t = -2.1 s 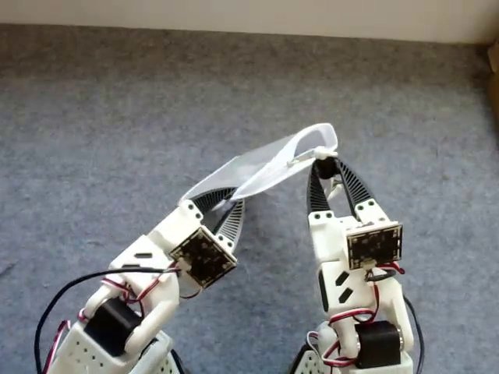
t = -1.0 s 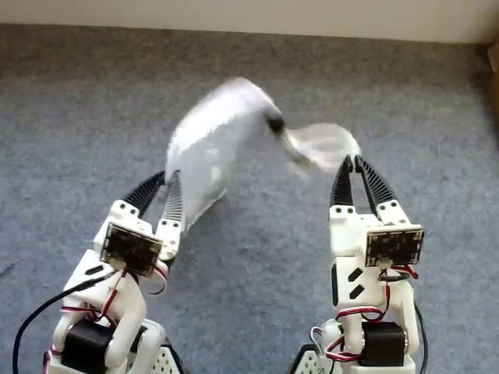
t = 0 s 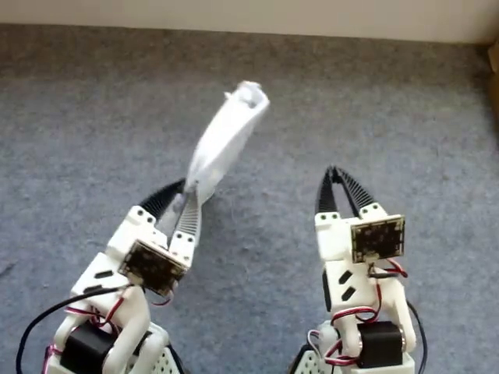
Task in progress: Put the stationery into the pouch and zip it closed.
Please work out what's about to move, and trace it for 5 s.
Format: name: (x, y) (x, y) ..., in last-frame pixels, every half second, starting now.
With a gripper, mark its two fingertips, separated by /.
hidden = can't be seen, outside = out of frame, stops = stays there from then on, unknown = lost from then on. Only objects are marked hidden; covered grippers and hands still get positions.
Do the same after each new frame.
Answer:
translucent white zipper pouch: (217, 150) (238, 189) (238, 189) (239, 189) (239, 189) (235, 217) (230, 252) (228, 266) stops
left gripper: (187, 178)/(196, 182) (228, 210)/(232, 221) (228, 210)/(232, 222) (230, 212)/(232, 224) (231, 212)/(234, 226) (219, 209)/(237, 227) (203, 206)/(242, 229) (191, 196)/(225, 214) (183, 183)/(195, 189) (181, 176)/(184, 178) (188, 167)/(191, 168)
right gripper: (330, 166)/(334, 166) (314, 174)/(327, 169) (320, 173)/(344, 165) (322, 164)/(346, 157) (318, 161)/(342, 154) (317, 160)/(341, 153) (317, 160)/(341, 153) (318, 160)/(335, 156) (318, 160)/(326, 159) (319, 160)/(322, 161) (315, 161)/(318, 161)

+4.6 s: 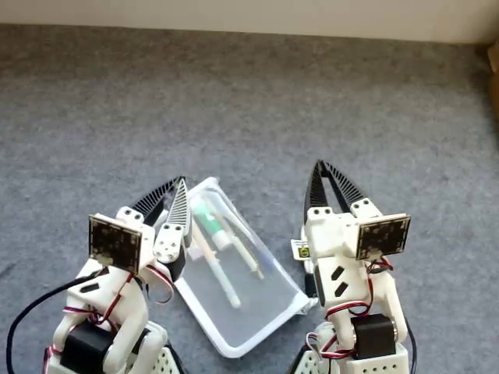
left gripper: (182, 176)/(185, 178) (189, 165)/(193, 166) (182, 160)/(185, 161) (155, 167)/(157, 168) (151, 187)/(153, 188) (152, 199)/(155, 200) (151, 207)/(155, 208) (150, 220)/(154, 221) (150, 231)/(154, 232) stops
right gripper: (319, 160)/(322, 161) (314, 161)/(317, 161) (308, 162)/(312, 162) (306, 180)/(310, 180) (305, 201)/(309, 201) (302, 231)/(306, 230) (302, 246)/(306, 245) (302, 260)/(306, 259) stops

